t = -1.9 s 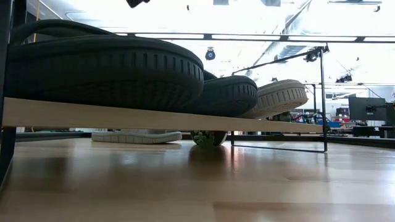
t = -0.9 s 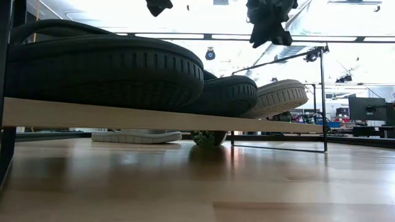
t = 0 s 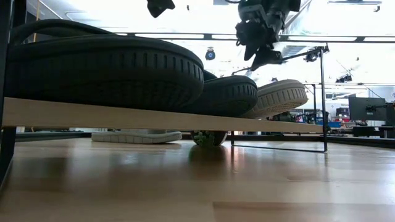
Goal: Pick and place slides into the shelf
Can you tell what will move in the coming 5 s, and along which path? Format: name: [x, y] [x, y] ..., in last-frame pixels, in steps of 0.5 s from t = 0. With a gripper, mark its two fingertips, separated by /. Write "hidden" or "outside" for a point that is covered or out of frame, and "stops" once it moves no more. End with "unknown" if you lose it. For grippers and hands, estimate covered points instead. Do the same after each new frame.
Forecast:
wooden shelf with black metal frame: [176, 108] [176, 108] [176, 108] [176, 108] [177, 108] [178, 108] [182, 108] [190, 107] [199, 106] [204, 105] [204, 105]
black slide: [102, 68] [102, 68] [102, 68] [102, 68] [103, 68] [104, 68] [109, 67] [121, 66] [132, 64] [139, 61] [138, 55]
black slide: [209, 96] [209, 96] [209, 96] [209, 96] [210, 96] [211, 96] [215, 96] [223, 95] [231, 95] [238, 94] [244, 92]
beige slide: [264, 101] [264, 101] [264, 101] [264, 101] [264, 101] [266, 101] [270, 100] [276, 99] [283, 99] [289, 98] [295, 97]
robot's right gripper: [246, 60]/[252, 69] [241, 65]/[246, 74] [240, 65]/[245, 74] [238, 72]/[243, 81] [241, 75]/[243, 79] [245, 75]/[247, 78] [251, 75]/[253, 78] [252, 76]/[253, 78] [255, 76]/[256, 77] [265, 71]/[266, 73] [266, 70]/[267, 71]

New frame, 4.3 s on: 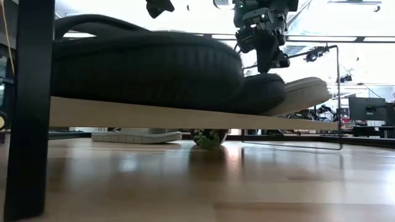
black slide: [139, 64] [139, 58] [138, 52] [137, 46] stops
black slide: [236, 94] [242, 93] [247, 91] [253, 90] stops
beige slide: [286, 98] [293, 98] [299, 97] [305, 97] stops
robot's left gripper: [173, 4]/[173, 4] [173, 4]/[173, 4] [173, 4]/[173, 4] [171, 5]/[171, 5] [169, 18]/[169, 18] [145, 54]/[145, 54] [144, 70]/[144, 70] [145, 77]/[145, 77] [134, 94]/[134, 94] [133, 96]/[138, 92] [132, 105]/[139, 99]
robot's right gripper: [261, 72]/[262, 74] [266, 70]/[267, 71] [264, 67]/[268, 73] [259, 65]/[265, 72] [258, 45]/[264, 51] [257, 36]/[263, 42] stops

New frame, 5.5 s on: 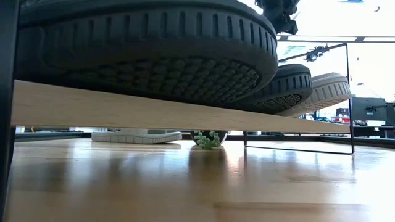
beige slide: [137, 134] [137, 134] [138, 134] [140, 131] [142, 115] hidden hidden hidden hidden hidden hidden
robot's left gripper: [134, 115]/[141, 109] [138, 120]/[146, 114] [145, 122]/[150, 116] [152, 115]/[152, 114] [155, 96]/[155, 96] [160, 46]/[160, 46] outside outside outside stops
robot's right gripper: [257, 34]/[262, 41] [257, 34]/[262, 41] [257, 34]/[262, 41] [257, 35]/[262, 42] [259, 37]/[263, 43] [254, 27]/[258, 32] outside outside outside outside outside

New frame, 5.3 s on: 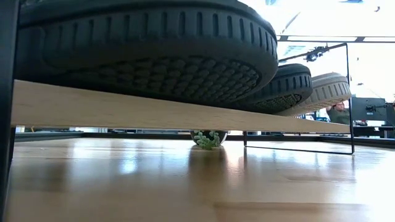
beige slide: hidden hidden hidden [212, 5] [211, 5] [208, 5] [204, 6] [201, 6] hidden hidden hidden

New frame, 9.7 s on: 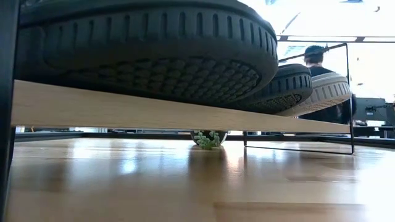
beige slide: hidden hidden hidden hidden [238, 2] [248, 4] [262, 11] [274, 22] [285, 34] [289, 39] [295, 34]
robot's right gripper: outside outside outside outside outside outside outside outside [334, 21]/[336, 27] [329, 26]/[332, 32] [339, 19]/[341, 24]

